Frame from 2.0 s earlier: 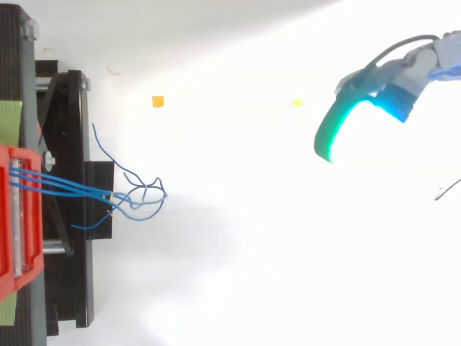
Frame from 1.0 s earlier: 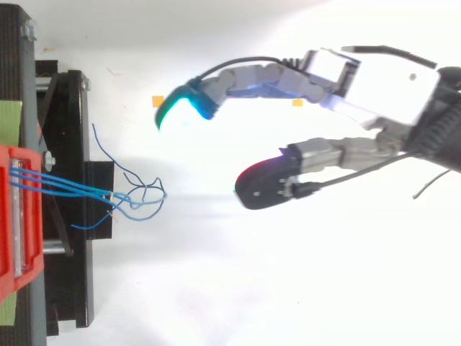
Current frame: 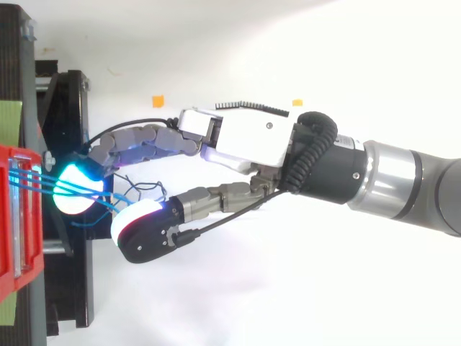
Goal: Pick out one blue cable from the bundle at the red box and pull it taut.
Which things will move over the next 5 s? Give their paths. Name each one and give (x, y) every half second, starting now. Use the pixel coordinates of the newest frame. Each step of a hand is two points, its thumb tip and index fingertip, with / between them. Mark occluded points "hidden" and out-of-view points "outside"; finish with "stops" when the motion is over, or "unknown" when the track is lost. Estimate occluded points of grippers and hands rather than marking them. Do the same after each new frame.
blue cable: (105, 192) (107, 192) (107, 192) (106, 192) (103, 191) (104, 191) (105, 188) (107, 191) (110, 197) (112, 203) (115, 198)
blue cable: (97, 192) (98, 193) (98, 193) (97, 193) (95, 193) (97, 194) (97, 194) (99, 199) (101, 206) (104, 213) (106, 208)
blue cable: (101, 202) (102, 203) (102, 203) (102, 202) (100, 201) (101, 201) (101, 198) (102, 201) (104, 207) (106, 212) (107, 208)
robot hand: (114, 232)/(72, 210) (117, 236)/(85, 226) (123, 245)/(93, 240) (119, 225)/(91, 225) (114, 212)/(89, 217) (116, 219)/(92, 226) (115, 217)/(97, 228) (120, 221)/(103, 234) (128, 234)/(109, 242) (135, 249)/(117, 252) (141, 246)/(121, 247)

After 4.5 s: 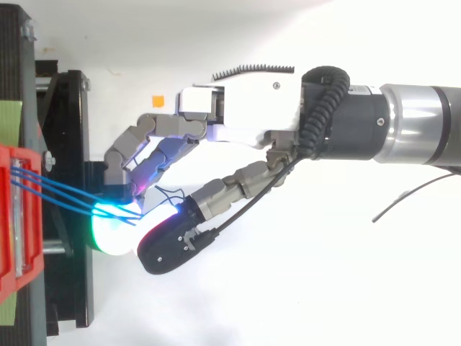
blue cable: (112, 203) (115, 198) (118, 193) (120, 189) (121, 184) (122, 182) (123, 180) (124, 179) (125, 178) stops
blue cable: (104, 213) (106, 208) (108, 203) (109, 201) (110, 199) (111, 200) (111, 199) (111, 198) (112, 197) stops
blue cable: (106, 212) (107, 208) (108, 205) (109, 203) (109, 202) (110, 206) (110, 206) (108, 211) (106, 215) (103, 219) (97, 216)
robot hand: (135, 249)/(117, 252) (141, 246)/(121, 247) (146, 244)/(125, 242) (145, 238)/(129, 238) (144, 234)/(132, 235) (148, 236)/(132, 235) (136, 215)/(134, 232) (133, 209)/(133, 231) (131, 203)/(133, 229) (128, 200)/(132, 228) (129, 209)/(131, 226)

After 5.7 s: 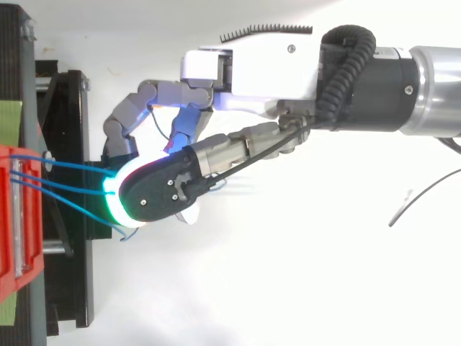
blue cable: (124, 174) (124, 173) (124, 174) (123, 175) (122, 176) (117, 174) (118, 176) (117, 172) (118, 170) (120, 164) (120, 152)
blue cable: (111, 193) (111, 200) (109, 209) (107, 215) (104, 221) (101, 218) stops
robot hand: (117, 195)/(129, 223) (122, 206)/(128, 222) (130, 218)/(128, 223) (142, 230)/(131, 223) (154, 241)/(135, 224) (120, 193)/(120, 223) (119, 202)/(120, 223) (115, 176)/(122, 220) (124, 189)/(128, 216) (125, 179)/(132, 209) (122, 159)/(133, 196)

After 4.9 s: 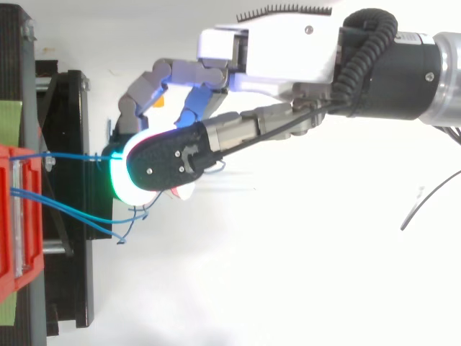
blue cable: (121, 158) (118, 128) (117, 130) (115, 134) (115, 137) (116, 144) (116, 153) (117, 157) (117, 158) (118, 160) (118, 162)
robot hand: (123, 164)/(135, 203) (120, 140)/(125, 167) (114, 118)/(124, 171) (112, 133)/(122, 173) (112, 137)/(122, 174) (116, 146)/(122, 176) (121, 160)/(121, 177) (125, 169)/(119, 177) (128, 173)/(120, 177) (131, 180)/(121, 179) (131, 183)/(122, 181)

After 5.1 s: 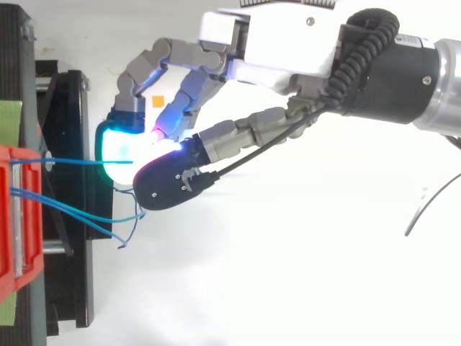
blue cable: (118, 162) (118, 164) (119, 164) (121, 164) (122, 171) (130, 186) (137, 202) (142, 205) (143, 195) (143, 181) (144, 167)
blue cable: (93, 223) (93, 223) (93, 223) (93, 223) (93, 223) (90, 228) (88, 232) stops
robot hand: (131, 183)/(122, 182) (131, 185)/(122, 184) (129, 183)/(123, 186) (128, 182)/(126, 187) (129, 189)/(128, 192) (149, 201)/(147, 211) (170, 213)/(165, 230) (179, 210)/(172, 231) (180, 197)/(173, 217) (182, 181)/(176, 198) (184, 164)/(180, 179)

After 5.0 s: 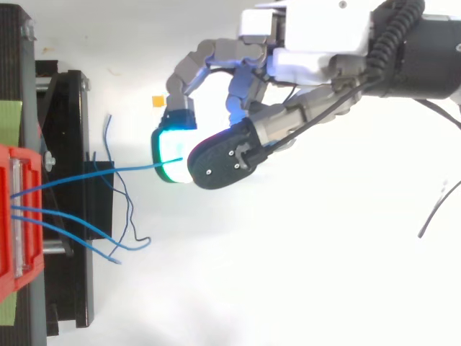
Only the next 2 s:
blue cable: (144, 167) (153, 162) (149, 162) stops
robot hand: (184, 164)/(180, 179) (202, 157)/(201, 172) (196, 159)/(193, 173) stops

